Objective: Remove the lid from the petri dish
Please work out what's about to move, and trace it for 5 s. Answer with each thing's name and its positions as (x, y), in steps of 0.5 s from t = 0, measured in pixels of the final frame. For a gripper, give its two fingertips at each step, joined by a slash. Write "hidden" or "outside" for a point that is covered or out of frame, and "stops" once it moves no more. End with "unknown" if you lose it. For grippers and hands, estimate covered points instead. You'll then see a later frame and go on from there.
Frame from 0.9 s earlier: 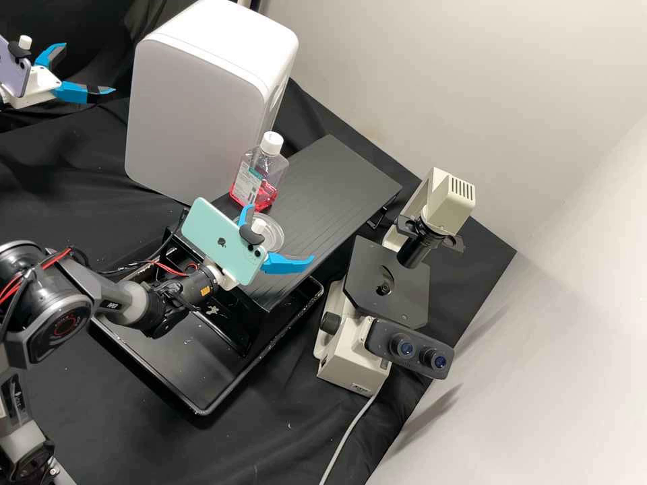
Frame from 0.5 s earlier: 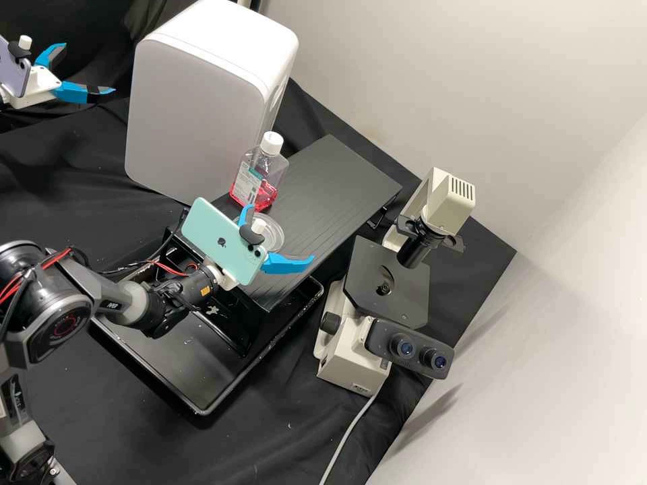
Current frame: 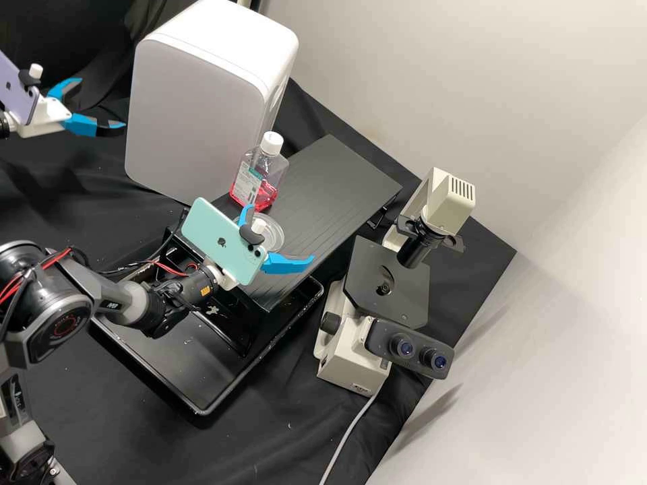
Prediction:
robot's left gripper: (119, 134)/(79, 91) (110, 185)/(87, 134) (100, 231)/(94, 174) (93, 258)/(95, 197) (92, 263)/(94, 202) (90, 260)/(92, 199) stops

